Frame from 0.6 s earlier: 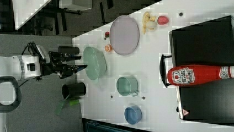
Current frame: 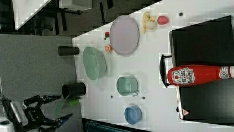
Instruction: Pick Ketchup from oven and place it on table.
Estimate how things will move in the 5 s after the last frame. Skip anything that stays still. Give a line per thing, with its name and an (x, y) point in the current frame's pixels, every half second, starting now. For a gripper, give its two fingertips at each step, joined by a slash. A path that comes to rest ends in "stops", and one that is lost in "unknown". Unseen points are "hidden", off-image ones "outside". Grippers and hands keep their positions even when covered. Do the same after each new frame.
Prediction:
red ketchup bottle: (200, 75) (200, 75) (200, 75) (200, 75) (205, 76) (173, 70) (142, 63) (139, 66) (144, 71) (149, 74) (147, 72)
black two-finger gripper: (61, 96)/(72, 114) (110, 84)/(119, 106) (149, 73)/(156, 97) (171, 61)/(178, 88) (185, 68)/(188, 91) (156, 64)/(158, 84) (127, 61)/(129, 77) (126, 63)/(127, 77) (134, 68)/(135, 79) (138, 71)/(139, 81) (129, 66)/(132, 79)

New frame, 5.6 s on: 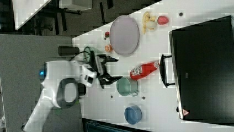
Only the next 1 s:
black two-finger gripper: (119, 60)/(123, 77) (87, 61)/(92, 80) (67, 62)/(73, 83)

